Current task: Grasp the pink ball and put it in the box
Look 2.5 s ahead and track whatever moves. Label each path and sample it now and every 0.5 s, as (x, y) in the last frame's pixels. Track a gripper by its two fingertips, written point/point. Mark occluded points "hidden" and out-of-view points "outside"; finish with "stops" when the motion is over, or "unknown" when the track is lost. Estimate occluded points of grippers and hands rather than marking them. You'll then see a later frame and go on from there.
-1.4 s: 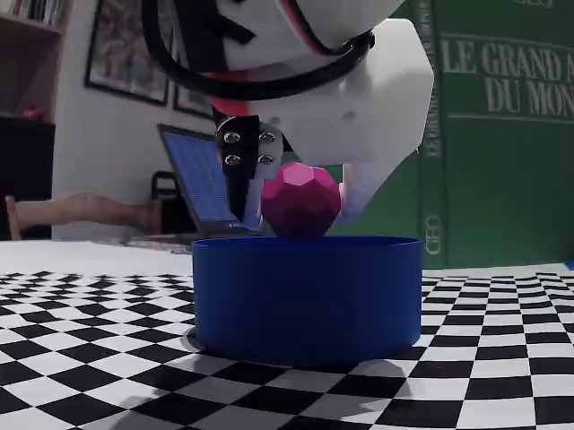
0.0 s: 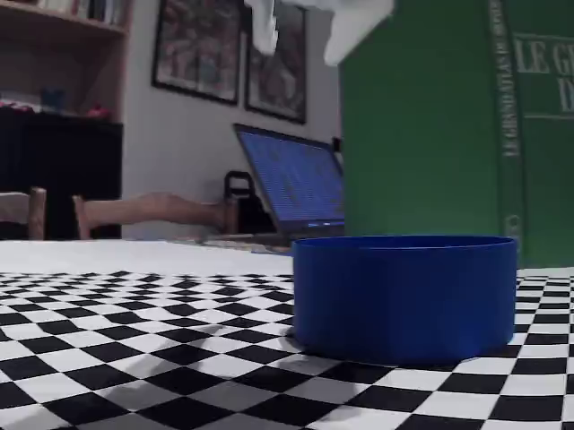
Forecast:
gripper: (265, 51)/(331, 63) outside outside outside (328, 108)/(326, 117) (332, 197)/(331, 211)

